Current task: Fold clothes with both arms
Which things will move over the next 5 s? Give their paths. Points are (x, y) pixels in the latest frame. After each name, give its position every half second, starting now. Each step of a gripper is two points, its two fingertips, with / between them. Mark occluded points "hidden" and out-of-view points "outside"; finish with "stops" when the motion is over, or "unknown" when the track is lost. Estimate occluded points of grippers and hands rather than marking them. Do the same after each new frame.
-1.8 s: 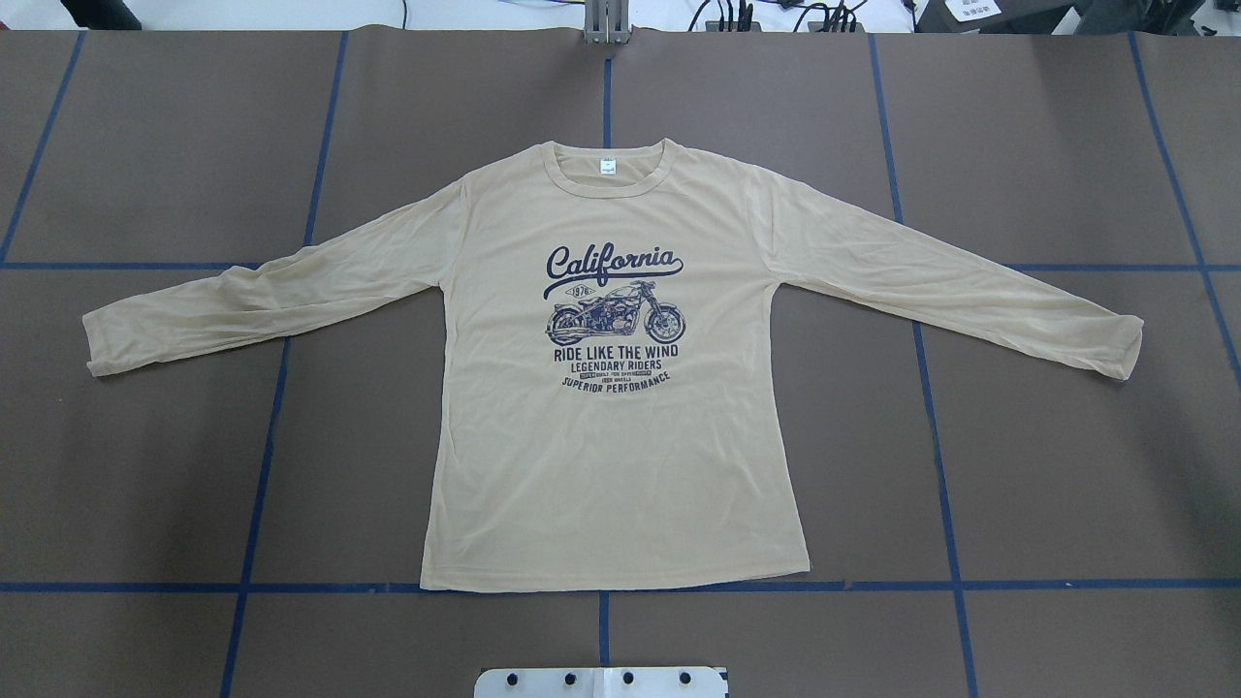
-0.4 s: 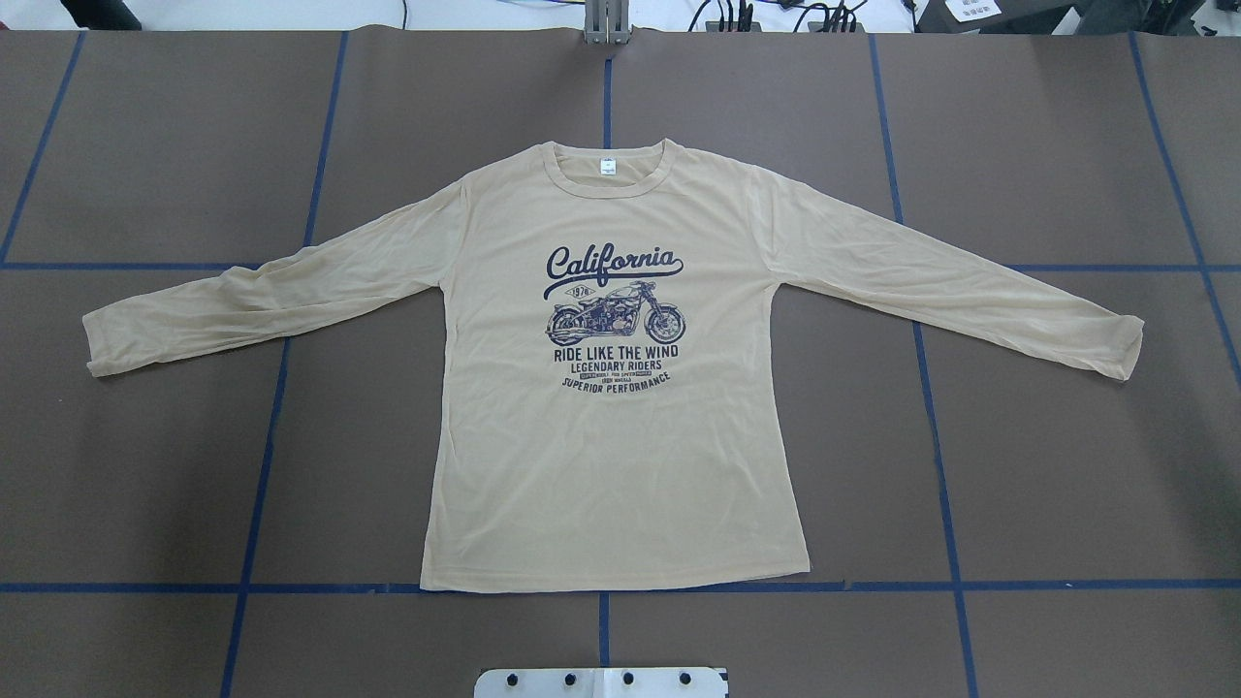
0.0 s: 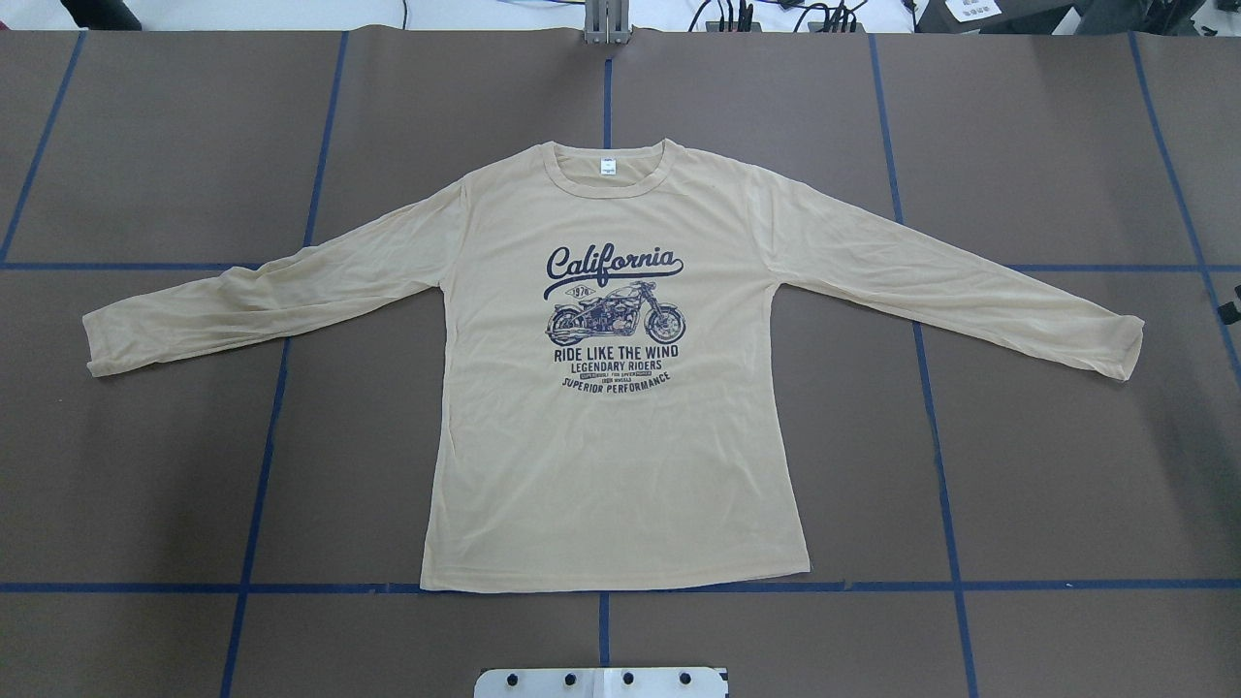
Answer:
cream long-sleeve shirt: (613, 359) (613, 359) (613, 359) (613, 359) (613, 359) (613, 358) (605, 356) (586, 357) (577, 359) stops
robot's right gripper: (1228, 319)/outside (1152, 311)/(1219, 312) (1125, 313)/(1188, 315) (1108, 321)/(1164, 321) (1127, 329)/(1142, 329) (1117, 308)/(1118, 308) (996, 218)/(997, 219) (733, 165)/(734, 166) (584, 120)/(584, 120) (475, 142)/(476, 142) (412, 160)/(434, 170)

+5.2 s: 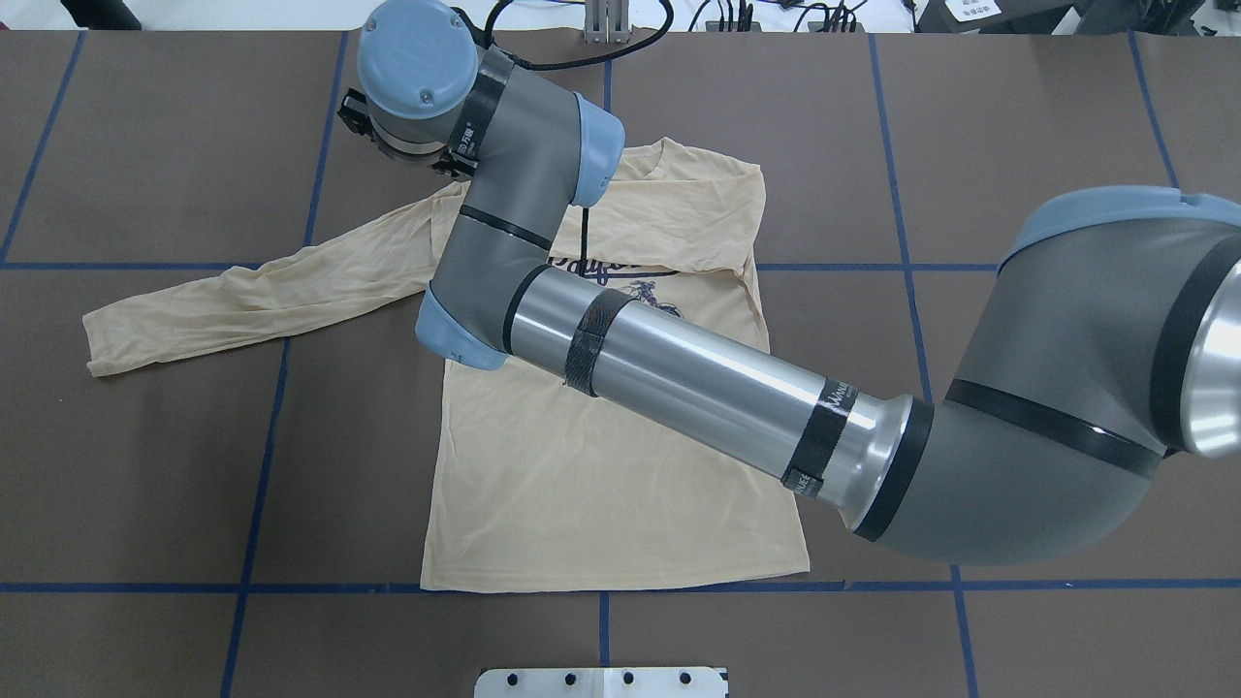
robot's left gripper: outside outside/(44, 269) (43, 282)/(88, 288) (78, 294)/(114, 299) (83, 297)/(121, 300) (76, 304)/(112, 307) (74, 310)/(105, 312) stops
robot's right gripper: (391, 148)/(432, 167) (420, 114)/(491, 155) (559, 153)/(628, 190) (660, 168)/(728, 203) (690, 177)/(758, 212) stops

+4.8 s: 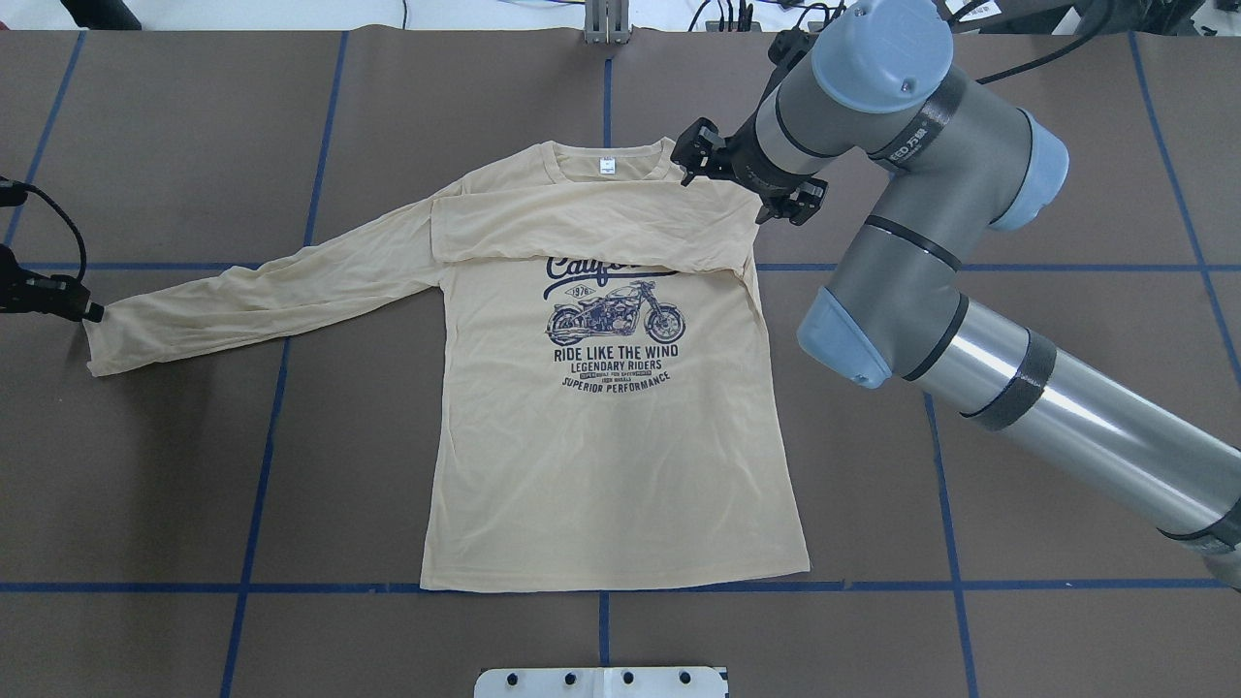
cream long-sleeve shirt: (572, 363) (572, 363) (576, 363) (585, 363) (598, 365) stops
robot's left gripper: (80, 314)/(99, 315) (91, 315)/(92, 315) (133, 287)/(133, 287) (292, 205)/(292, 204) (500, 175)/(500, 175) (629, 171)/(630, 171) (690, 193)/(690, 192) (719, 226)/(735, 215) (704, 231)/(736, 207) (533, 244)/(566, 228) (372, 245)/(406, 240)
robot's right gripper: (687, 182)/(755, 216) (686, 184)/(754, 218) (706, 178)/(773, 214) (801, 180)/(871, 208) (912, 191)/(984, 207) (951, 193)/(1025, 204) (960, 199)/(1034, 209) (981, 207)/(1055, 215) (980, 209)/(1054, 218) (895, 263)/(967, 286) (777, 415)/(845, 451)

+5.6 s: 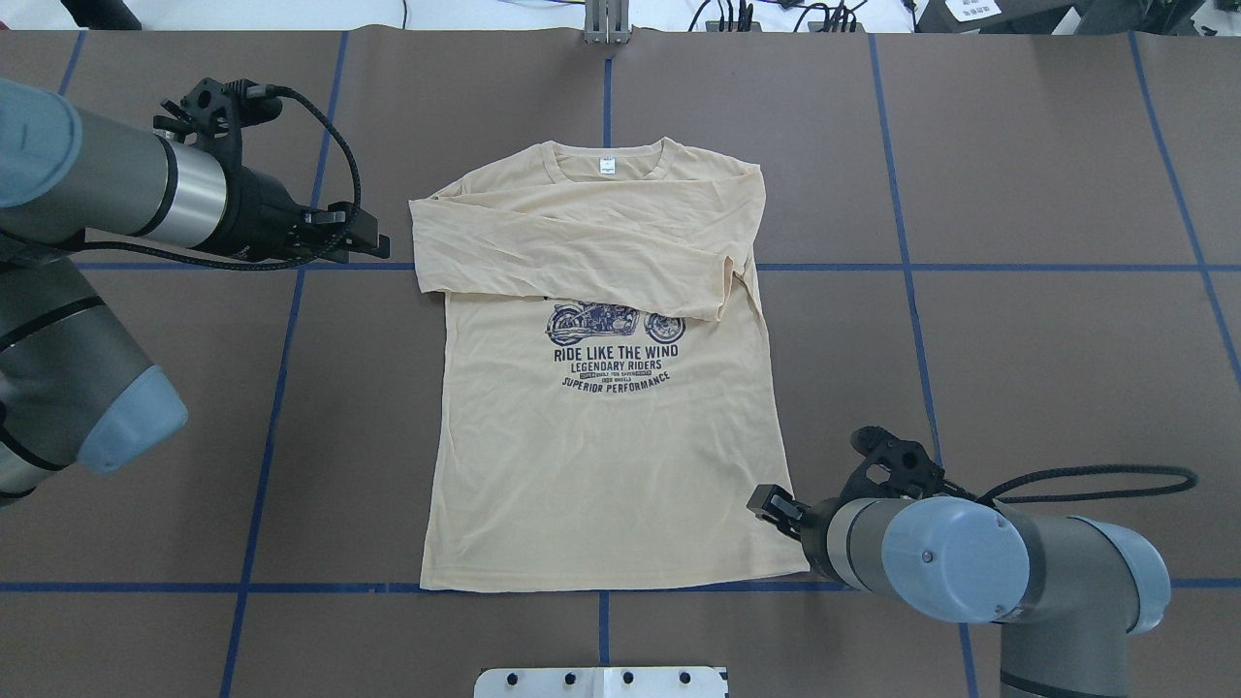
robot's left gripper: (349, 254)/(387, 249) (349, 255)/(387, 250) (349, 255)/(388, 250) (348, 255)/(388, 250) (349, 255)/(388, 250) (346, 258)/(386, 251) (370, 376)/(410, 356) (412, 533)/(452, 510) (418, 584)/(456, 562) stops
robot's right gripper: (764, 524)/(820, 562) (770, 534)/(824, 573) (775, 537)/(823, 573) (774, 546)/(821, 582) (788, 556)/(807, 571) (802, 567)/(803, 568) (813, 574)/(814, 574) stops

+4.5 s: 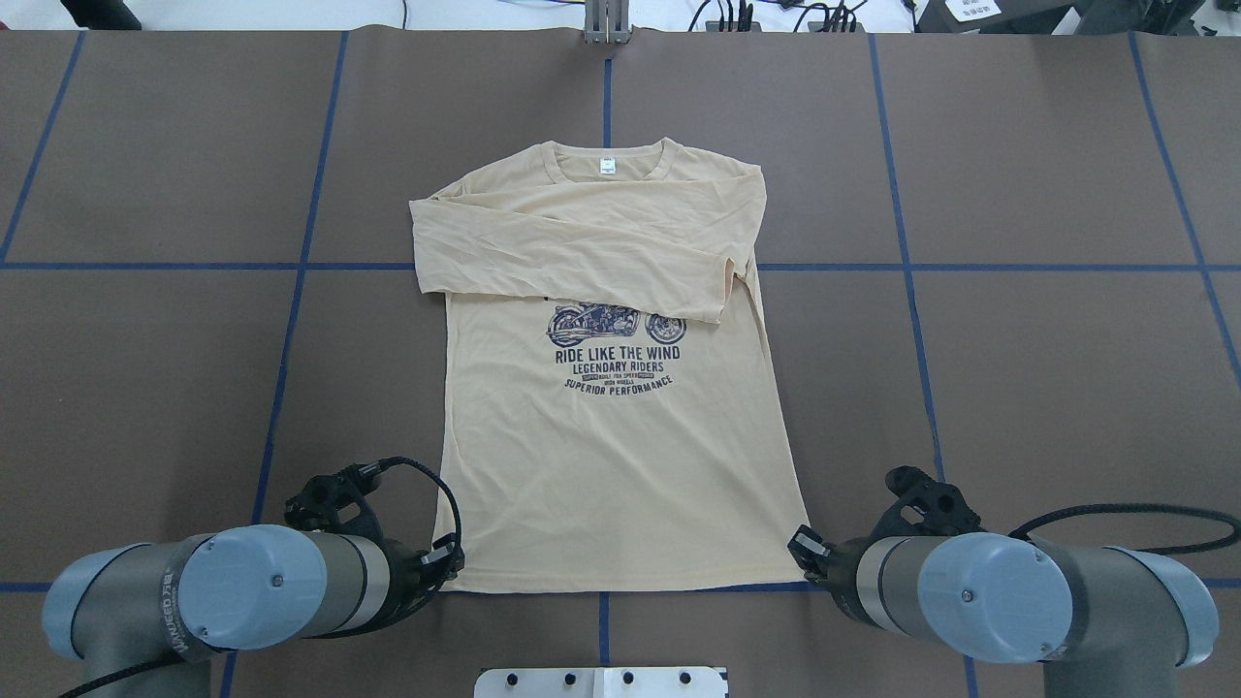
cream long-sleeve shirt: (609, 370) (609, 370) (609, 370) (609, 370) (609, 372) (618, 397) (624, 407) (620, 366) (615, 325) (611, 285) (611, 278)
robot's left gripper: (421, 584)/(451, 567) (420, 584)/(450, 567) (421, 584)/(446, 571) (428, 582)/(444, 574) (439, 581)/(439, 581) (441, 606)/(442, 606) (444, 582)/(444, 582) (435, 369)/(435, 368) (426, 250)/(426, 250) (438, 211)/(438, 211) (443, 187)/(443, 187)
robot's right gripper: (811, 574)/(812, 575) (811, 574)/(812, 575) (810, 574)/(811, 575) (809, 574)/(810, 575) (807, 575)/(808, 576) (824, 607)/(825, 608) (839, 586)/(840, 587) (812, 392)/(813, 393) (796, 248)/(797, 249) (776, 206)/(777, 206) (772, 206)/(773, 207)

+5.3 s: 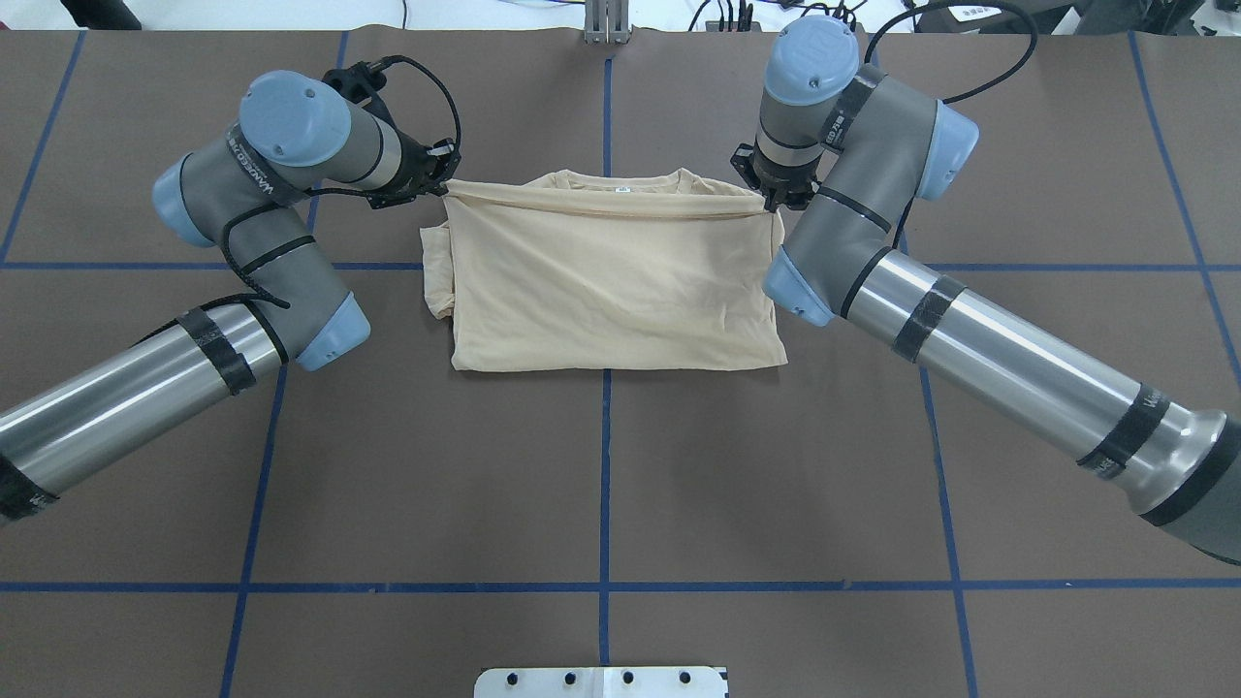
cream long-sleeve shirt: (611, 273) (611, 275) (611, 275) (611, 275) (611, 275) (611, 275) (611, 275) (611, 277) (662, 353) (723, 448) (750, 500)
robot's left gripper: (441, 188)/(441, 188) (437, 186)/(447, 181) (414, 174)/(432, 162) (397, 169)/(415, 157) (388, 156)/(407, 145) (379, 156)/(396, 145) (369, 157)/(386, 147) (358, 160)/(375, 151) (375, 167)/(391, 158) (388, 212)/(407, 202) (436, 312)/(460, 297)
robot's right gripper: (770, 207)/(772, 208) (740, 186)/(773, 204) (753, 179)/(799, 210) (776, 260)/(818, 302) (755, 327)/(792, 368) (759, 342)/(795, 380) (766, 353)/(781, 369) (773, 358)/(775, 359) (808, 451)/(809, 452) (837, 664)/(839, 665) outside

